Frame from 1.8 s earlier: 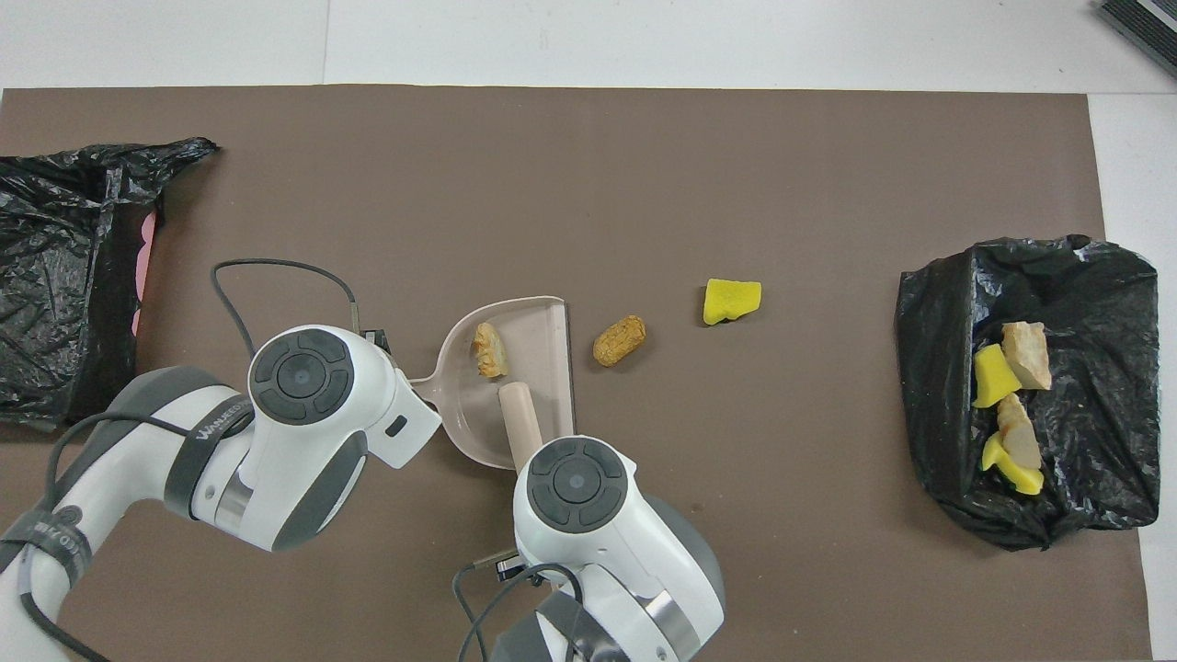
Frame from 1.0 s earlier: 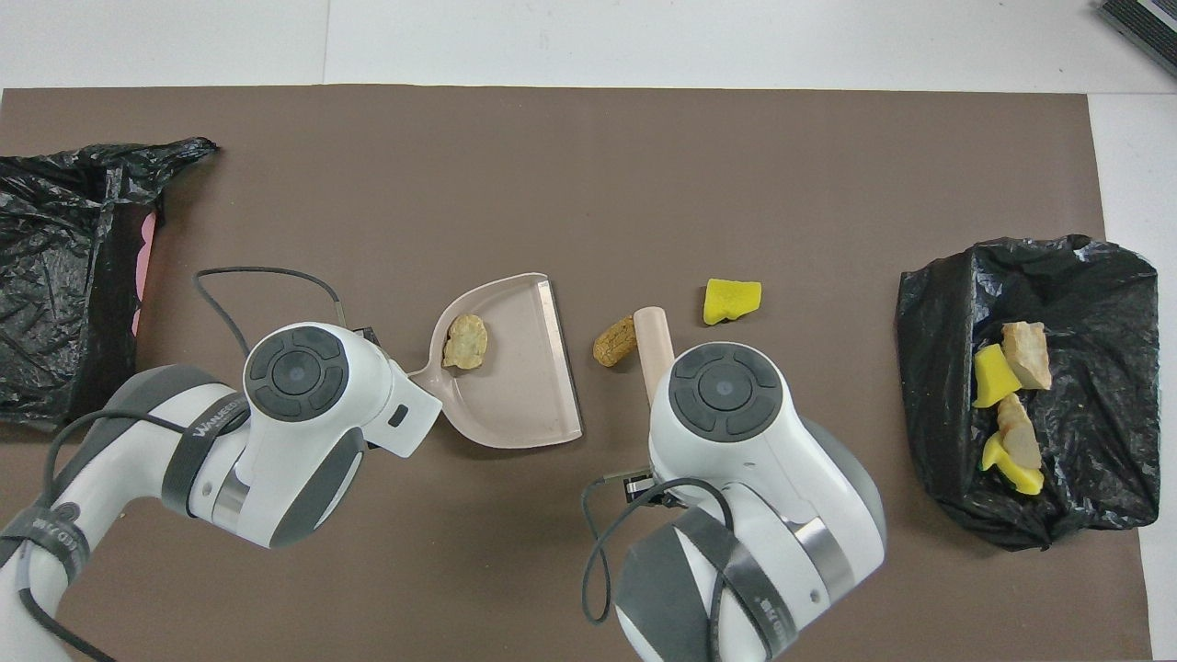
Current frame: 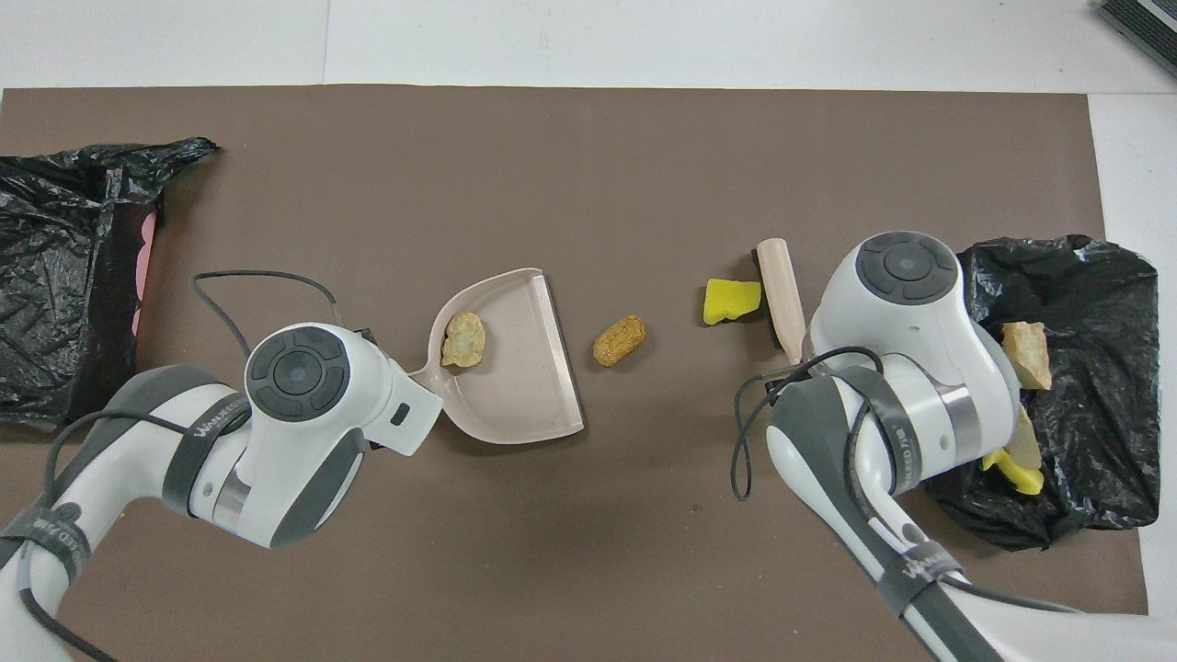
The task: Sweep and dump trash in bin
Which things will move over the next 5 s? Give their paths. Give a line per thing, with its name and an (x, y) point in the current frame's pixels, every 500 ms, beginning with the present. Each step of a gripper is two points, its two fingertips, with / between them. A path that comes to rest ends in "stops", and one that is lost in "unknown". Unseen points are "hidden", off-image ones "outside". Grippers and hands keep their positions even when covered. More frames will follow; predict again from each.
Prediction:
beige dustpan: (495, 364) (498, 373) (502, 381) (499, 369) (474, 346) (431, 305) (343, 258) (192, 243) (38, 253) (2, 277) hidden
beige hand brush: (794, 346) (669, 382) (607, 408) (596, 412) (616, 424) (593, 474) (541, 539) (517, 564) (518, 563) (519, 553) (519, 552)
yellow sponge piece: (730, 300) (615, 316) (553, 307) (528, 298) (500, 278) (460, 242) (377, 194) (228, 177) (66, 189) (6, 205) (38, 216)
brown nugget: (620, 340) (585, 353) (545, 365) (510, 359) (483, 337) (442, 299) (355, 254) (204, 240) (44, 251) hidden (37, 291)
pale bread piece: (463, 338) (467, 351) (473, 357) (473, 344) (445, 323) (403, 284) (315, 236) (166, 217) (12, 224) hidden (2, 257)
robot's left gripper: (386, 398)/(380, 376) (390, 411)/(384, 389) (397, 418)/(391, 396) (403, 409)/(398, 387) (380, 392)/(374, 370) (328, 339)/(323, 316) (221, 286)/(216, 262) (56, 276)/(52, 251) outside outside outside
robot's right gripper: (819, 402)/(800, 406) (695, 440)/(676, 443) (618, 480)/(600, 485) (626, 473)/(606, 477) (655, 474)/(633, 476) (617, 548)/(594, 549) (555, 621)/(533, 623) (526, 631)/(506, 632) (530, 629)/(510, 630) (530, 585)/(480, 585) (613, 485)/(538, 473)

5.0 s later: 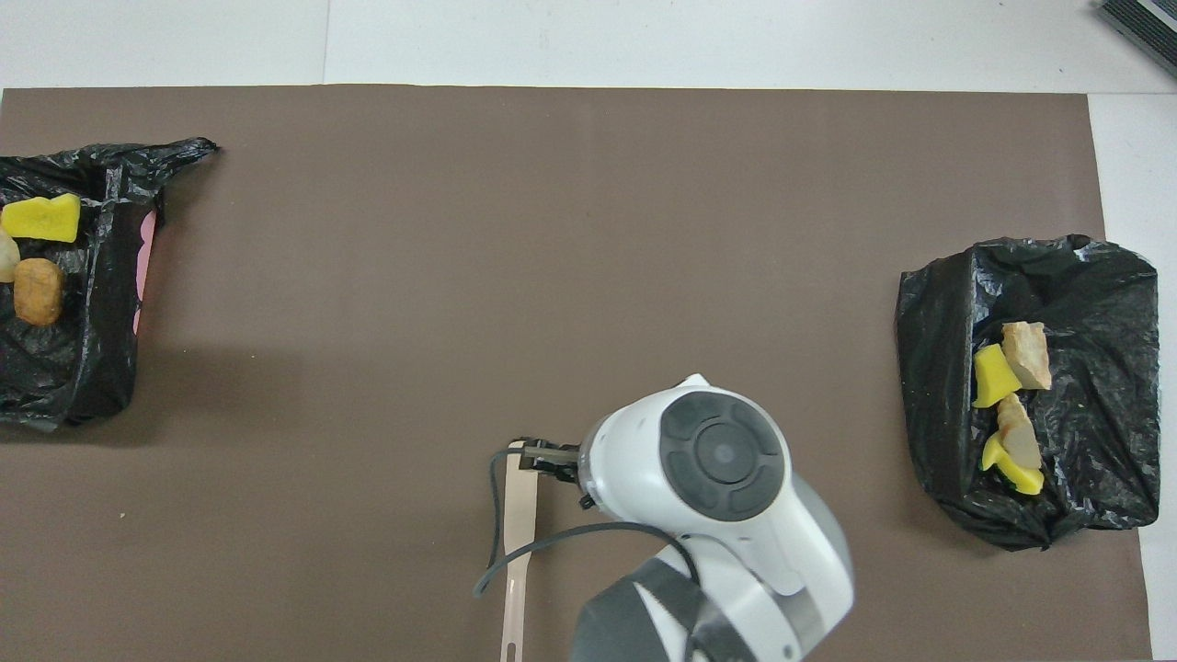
beige dustpan: hidden hidden (7, 228) (90, 208) (222, 204) (372, 216) (483, 241) (518, 259) (527, 284) stops
brown nugget: (37, 291) (59, 303) (59, 303) (59, 303) (59, 303) hidden (59, 303) (59, 303) (59, 303) (59, 303) hidden
pale bread piece: (2, 257) (4, 281) hidden (2, 291) hidden (2, 291) (2, 291) (2, 291) (2, 291) (2, 291) hidden
robot's left gripper: outside outside outside outside (131, 293)/(110, 276) (333, 312)/(310, 304) (475, 341)/(452, 337) (520, 349)/(497, 348) (540, 368)/(508, 370) (503, 314)/(432, 326) (373, 269)/(298, 274)
robot's right gripper: (627, 477)/(550, 462) (862, 385)/(776, 354) (1018, 360)/(913, 340) (1053, 342)/(948, 320) (1057, 337)/(954, 314) (1057, 352)/(954, 328) (1056, 359)/(953, 335) (1063, 337)/(961, 316) (1062, 332)/(961, 310) (1052, 333)/(953, 311) (1052, 333)/(953, 311)

